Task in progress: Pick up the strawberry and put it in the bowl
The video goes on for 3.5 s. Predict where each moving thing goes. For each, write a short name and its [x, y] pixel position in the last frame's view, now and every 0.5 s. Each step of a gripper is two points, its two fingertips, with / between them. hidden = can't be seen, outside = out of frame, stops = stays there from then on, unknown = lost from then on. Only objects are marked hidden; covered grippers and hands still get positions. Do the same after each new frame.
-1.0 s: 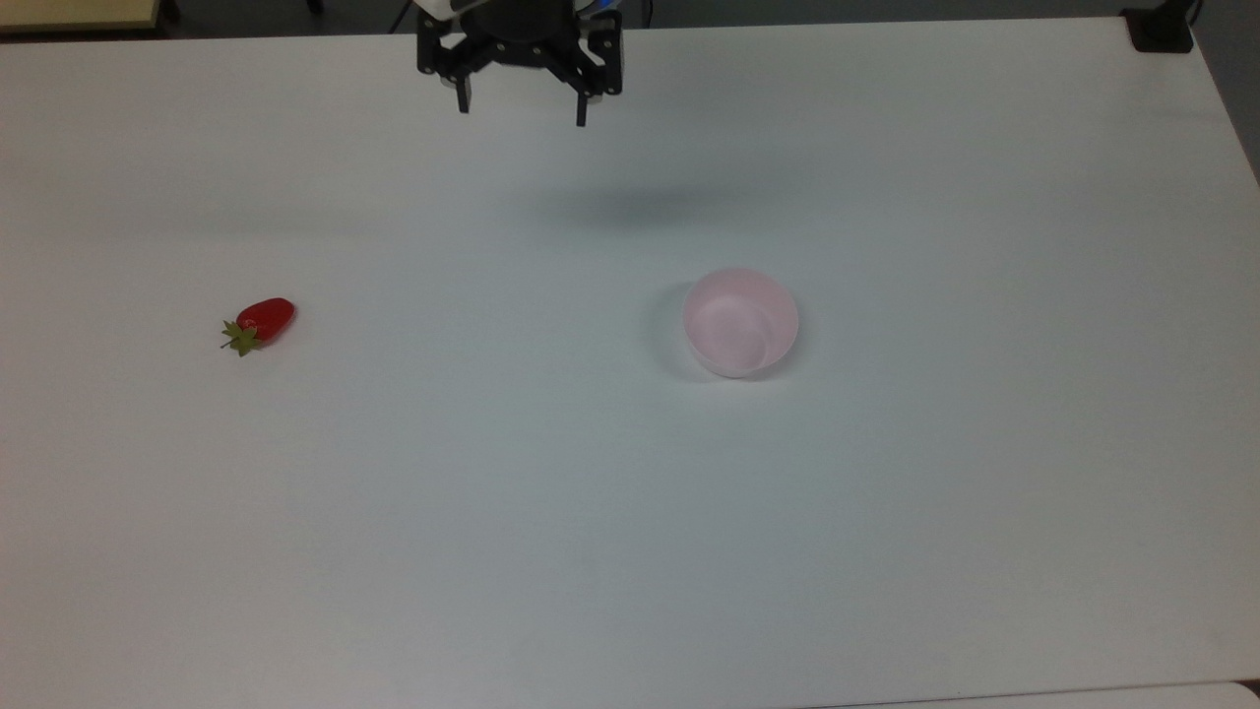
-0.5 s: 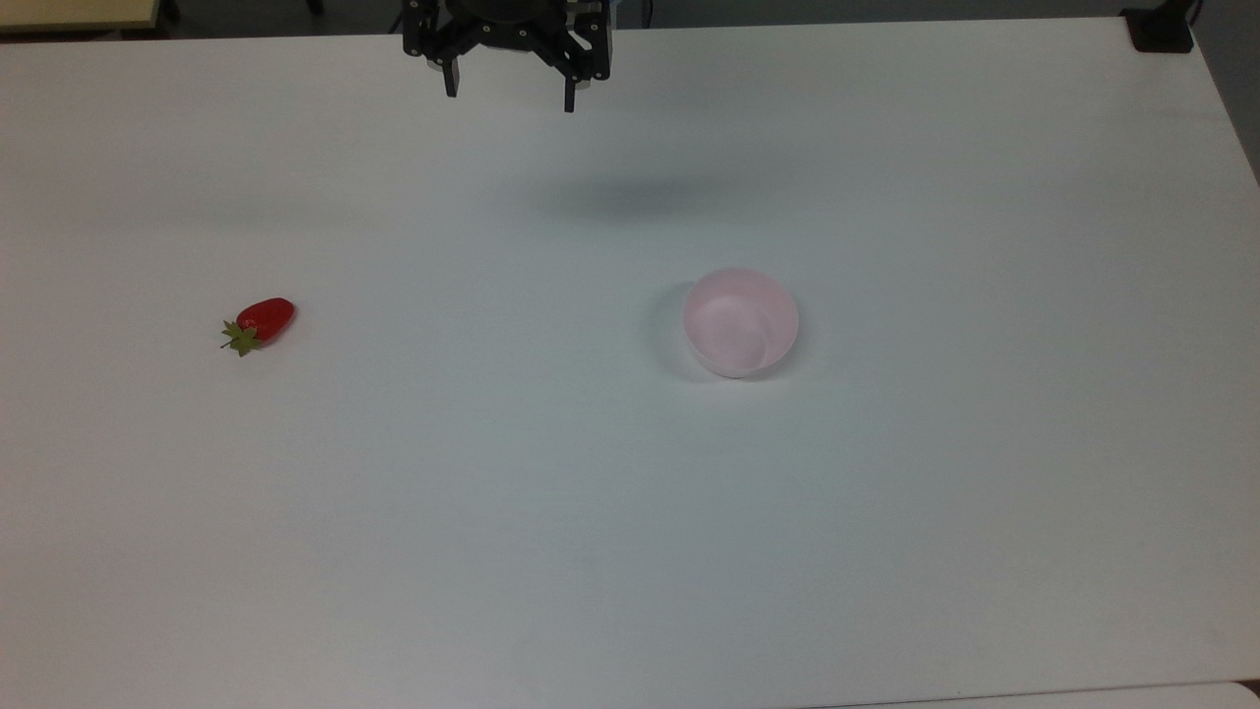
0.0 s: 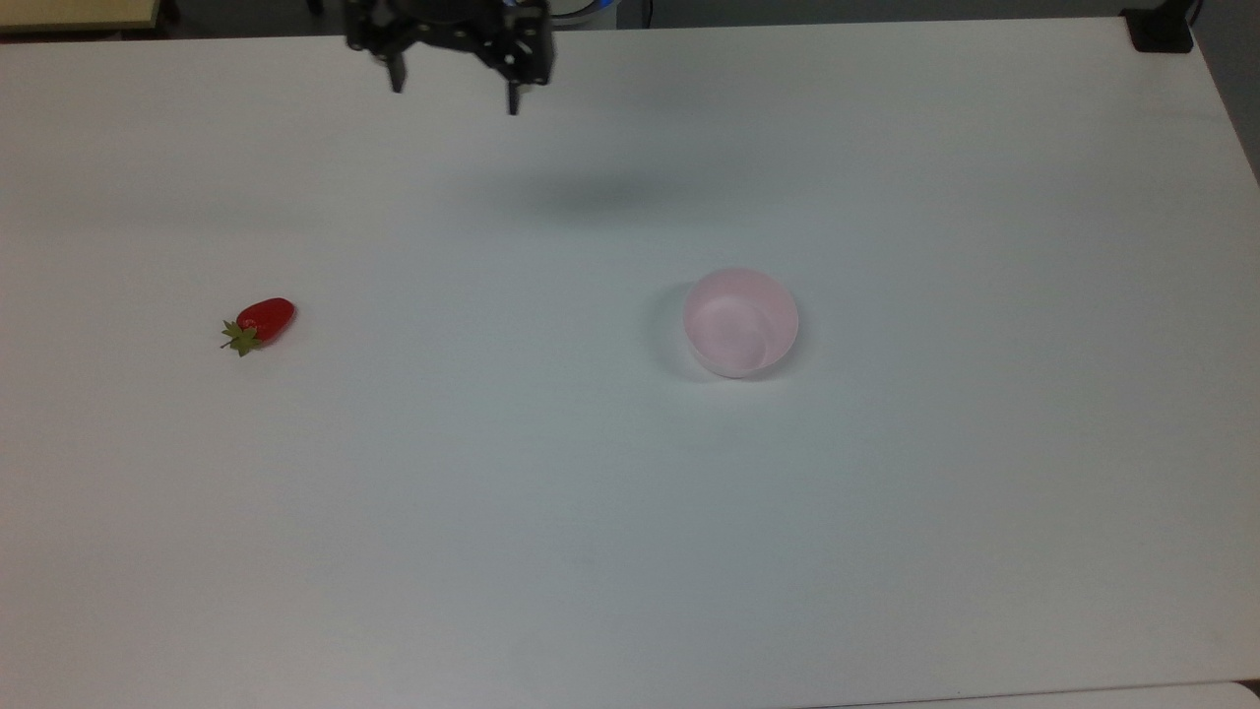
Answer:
red strawberry: [260, 325] [260, 325] [260, 325] [262, 330] [276, 341] [490, 329] [704, 307] [738, 326]
black robot gripper: [398, 91]/[514, 114] [275, 197]/[368, 232] [220, 293]/[283, 329] [246, 320]/[280, 344] [260, 331]/[293, 353] [470, 326]/[513, 340] [678, 307]/[727, 320] [682, 261]/[776, 282]

